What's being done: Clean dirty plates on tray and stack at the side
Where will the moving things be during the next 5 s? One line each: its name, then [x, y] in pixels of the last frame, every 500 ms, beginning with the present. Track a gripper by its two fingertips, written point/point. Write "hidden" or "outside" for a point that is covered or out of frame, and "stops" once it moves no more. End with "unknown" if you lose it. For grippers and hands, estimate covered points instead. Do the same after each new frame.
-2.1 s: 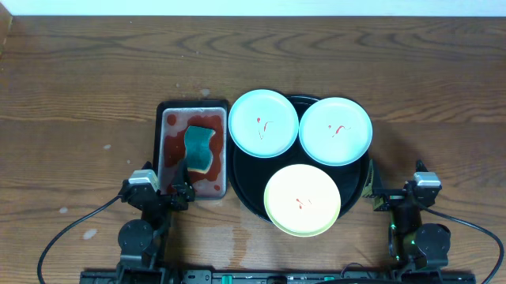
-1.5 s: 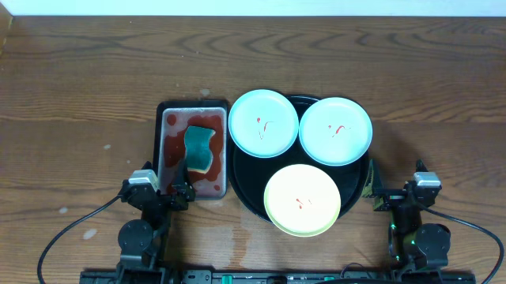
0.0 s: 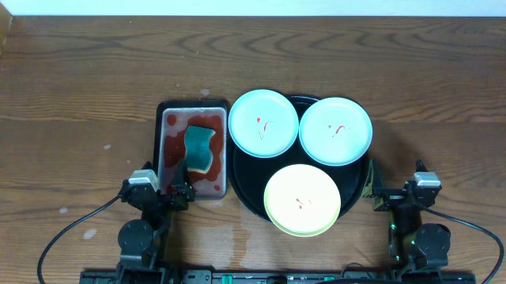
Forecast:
robot's left gripper: [155, 157]/[187, 158] [155, 158]/[188, 158] [156, 162]/[189, 160] [153, 154]/[188, 150] [155, 165]/[189, 160] [164, 124]/[195, 121] [189, 137]/[213, 136] [192, 141]/[215, 139] [196, 143]/[213, 142] [203, 146]/[205, 146] [199, 140]/[201, 140]
robot's right gripper: [373, 161]/[415, 162] [372, 161]/[413, 162] [367, 168]/[407, 168] [354, 169]/[394, 166] [353, 157]/[394, 151] stops

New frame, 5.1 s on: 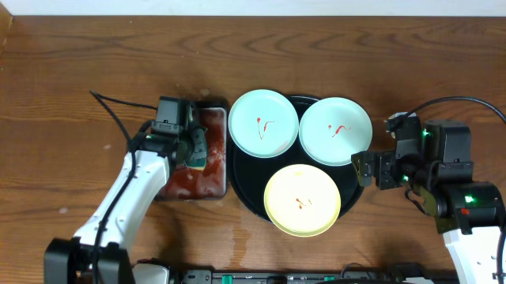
green and yellow sponge: [194, 147] [193, 153] [191, 174] [190, 177] [189, 181] [190, 175] [189, 150] [188, 128] [183, 126] [182, 127] [186, 129]
robot's left gripper: [199, 138]/[201, 138] [197, 142]/[199, 141] [196, 166]/[198, 166] [195, 174]/[197, 173] [194, 178]/[196, 178] [195, 170]/[197, 169] [195, 142]/[197, 141] [192, 120]/[194, 120] [182, 119]/[183, 119] [183, 120]/[185, 120] [190, 125]/[192, 125]

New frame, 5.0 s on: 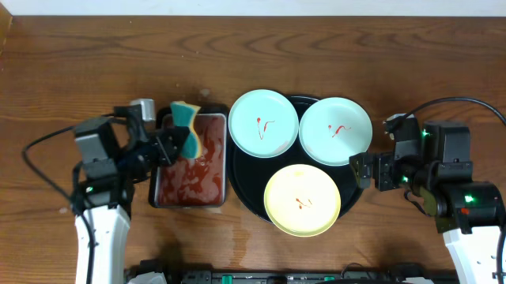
green and yellow sponge: [186, 129] [202, 166] [208, 160] [247, 162] [281, 174] [304, 191] [302, 190] [295, 191] [287, 193] stops
yellow plate: [302, 200] [302, 200] [302, 200] [302, 200] [302, 199] [301, 197] [298, 197] [291, 195] [283, 193] stops
robot's left gripper: [190, 125]/[192, 125] [206, 161]/[207, 161] [209, 150]/[211, 150] [256, 152]/[258, 152] [297, 179]/[299, 179] [314, 192]/[316, 191] [311, 189]/[313, 189] [307, 194]/[308, 193] [286, 195]/[288, 194] stops
robot's right gripper: [351, 160]/[390, 154] [342, 178]/[361, 177] [336, 188]/[352, 190] [332, 193]/[340, 194] [336, 195]/[337, 196] [334, 200]/[334, 200] [330, 198]/[330, 198] [332, 195]/[332, 195] [331, 196]/[332, 197] [316, 188]/[325, 189] [311, 191]/[318, 191]

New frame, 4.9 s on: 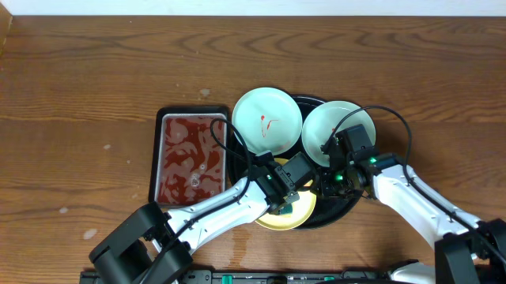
green and yellow sponge: [284, 193] [284, 193] [280, 192] [275, 189] [279, 189] [282, 187] [280, 181] [269, 180] [257, 178] [233, 172] [198, 161]
robot's left gripper: [285, 195]/[287, 194] [285, 195]/[287, 194] [282, 196]/[283, 196] [283, 181]/[285, 180] [299, 189]/[301, 188] [275, 189]/[277, 188] [285, 180]/[287, 180] [279, 191]/[281, 191] [277, 176]/[279, 176] [232, 160]/[234, 160] [199, 151]/[201, 151]

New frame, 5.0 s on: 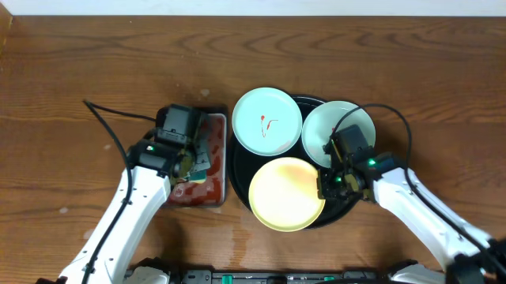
yellow plate: [287, 194] [310, 165] [316, 142] [308, 137] [311, 130] [334, 129] [398, 125] [451, 143] [449, 152] [447, 161] [445, 169]
robot's left gripper: [197, 151]/[200, 151] [196, 156]/[198, 155] [198, 158]/[200, 157] [198, 157]/[200, 157] [199, 153]/[201, 153] [203, 145]/[205, 145] [198, 151]/[215, 151] [195, 154]/[216, 153] [200, 156]/[202, 155] [187, 156]/[208, 155] [200, 161]/[205, 160]
robot's right gripper: [322, 189]/[322, 189] [346, 160]/[346, 160] [351, 137]/[351, 137] [333, 129]/[333, 129] [340, 127]/[340, 127] [369, 131]/[369, 131] [427, 143]/[427, 143] [476, 170]/[476, 170] [473, 194]/[473, 194] [467, 174]/[474, 187] [423, 136]/[438, 149]

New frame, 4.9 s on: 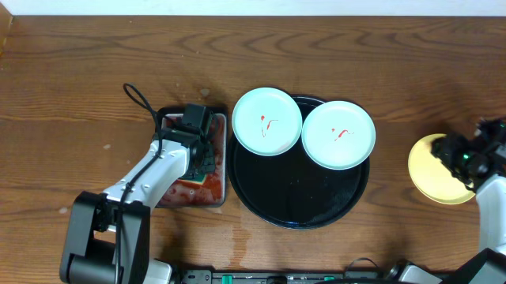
light blue plate: [338, 135] [338, 135] [338, 135] [338, 135] [338, 135] [338, 140] [328, 163] [313, 177] [306, 181] stops
robot's right gripper: [434, 141]/[448, 155] [382, 133]/[399, 140] [368, 136]/[384, 141] [371, 138]/[376, 139] [372, 138]/[375, 139] [373, 143]/[373, 143] [367, 164]/[367, 164] [344, 178]/[344, 178] stops

